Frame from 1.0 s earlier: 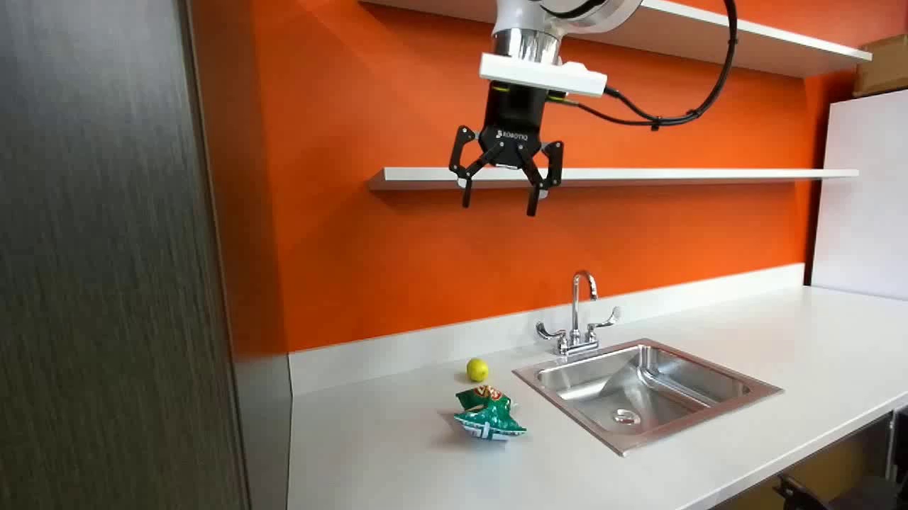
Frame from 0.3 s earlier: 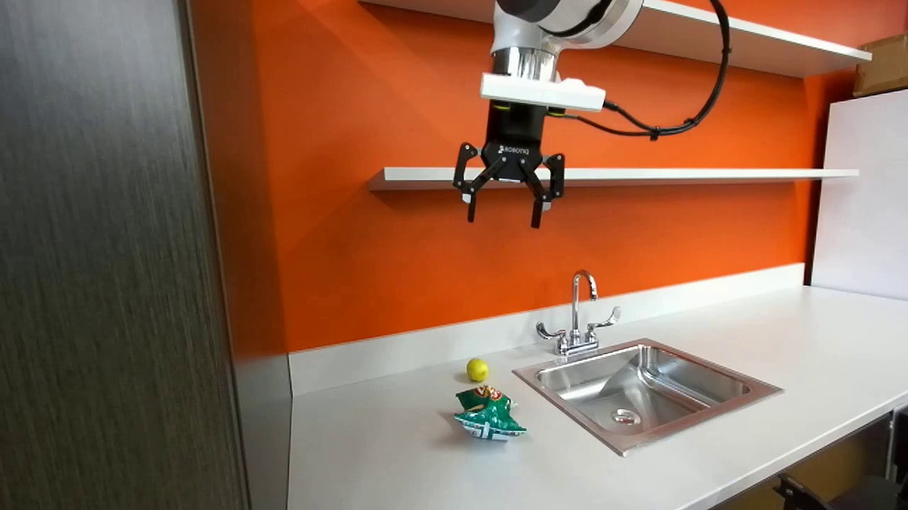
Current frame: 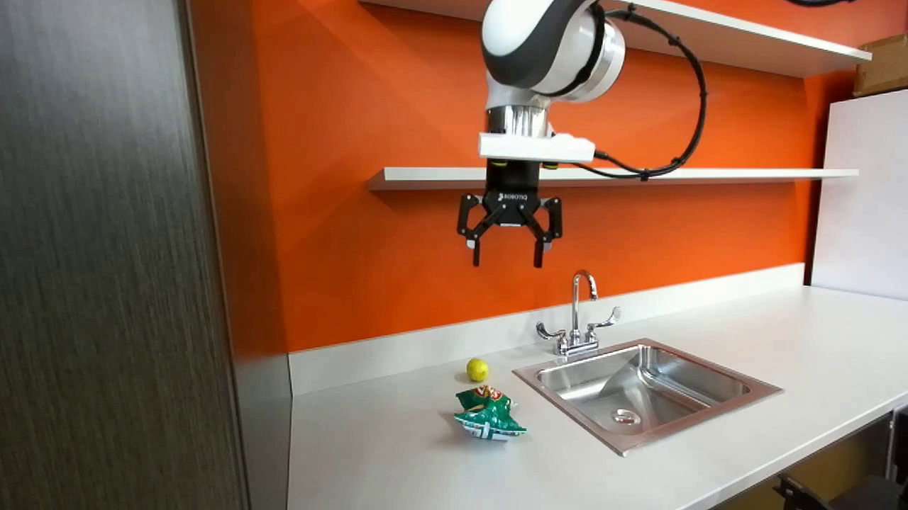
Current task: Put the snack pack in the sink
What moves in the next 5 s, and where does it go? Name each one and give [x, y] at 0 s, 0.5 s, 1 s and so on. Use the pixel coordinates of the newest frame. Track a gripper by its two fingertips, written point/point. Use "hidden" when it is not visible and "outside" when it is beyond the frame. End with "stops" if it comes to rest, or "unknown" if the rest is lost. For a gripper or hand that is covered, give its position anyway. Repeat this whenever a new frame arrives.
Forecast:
green snack pack: [488, 415] [488, 415] [488, 415] [488, 415] [488, 415] [488, 415] [488, 415] [488, 415] [489, 414] [489, 412] [485, 387]
gripper: [535, 266]/[479, 265] [530, 318]/[478, 319] [527, 358]/[477, 359] [518, 379]/[470, 382] [511, 387]/[465, 389] [512, 391]/[468, 393] [513, 397]/[469, 399] [514, 401]/[472, 404] [503, 408]/[485, 409] [492, 404]/[490, 404] [484, 385]/[484, 385]

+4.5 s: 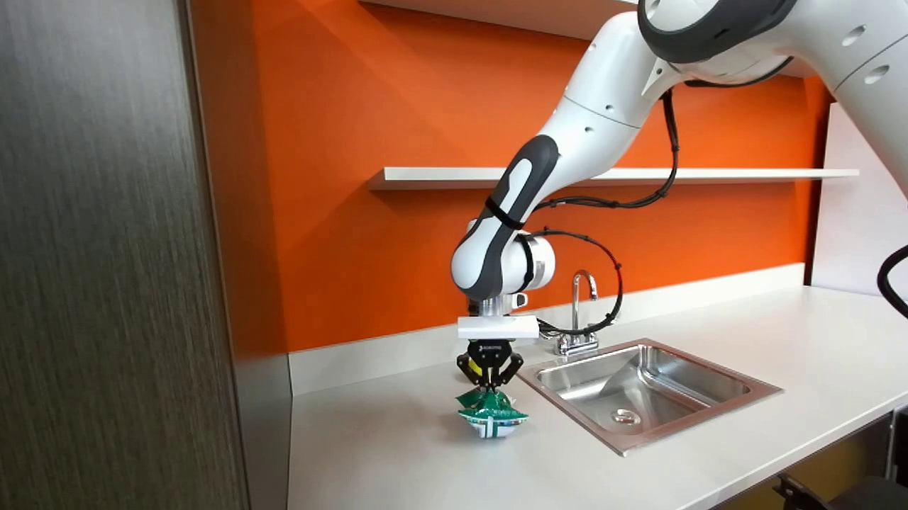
green snack pack: [490, 412] [485, 385] [480, 358] [520, 345] [566, 334] [609, 353] [625, 385] [626, 406] [625, 417] stops
gripper: [492, 403]/[490, 403] [483, 382]/[483, 382] [480, 350]/[480, 350] [514, 339]/[513, 339] [570, 328]/[570, 328] [616, 344]/[616, 344] [629, 377]/[628, 377] [633, 402]/[633, 402] [628, 415]/[628, 415] [624, 422]/[623, 422] [624, 410]/[600, 407]

